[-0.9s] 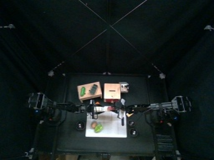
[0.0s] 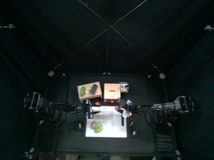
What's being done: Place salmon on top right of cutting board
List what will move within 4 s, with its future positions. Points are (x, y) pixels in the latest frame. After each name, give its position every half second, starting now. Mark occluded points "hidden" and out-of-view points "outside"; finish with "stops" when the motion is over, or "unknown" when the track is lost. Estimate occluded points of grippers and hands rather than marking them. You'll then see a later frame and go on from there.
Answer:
salmon piece: (118, 109) (119, 110) (121, 108) hidden hidden (123, 114) stops
white rectangular block: (103, 109) (103, 109) (103, 109) (102, 104) (99, 103) stops
robot's left gripper: (97, 109) (97, 109) (97, 109) (95, 103) (93, 104) stops
robot's right gripper: (119, 109) (121, 111) (122, 106) (123, 106) (124, 110) (123, 111) (123, 111) (123, 111) (120, 107)

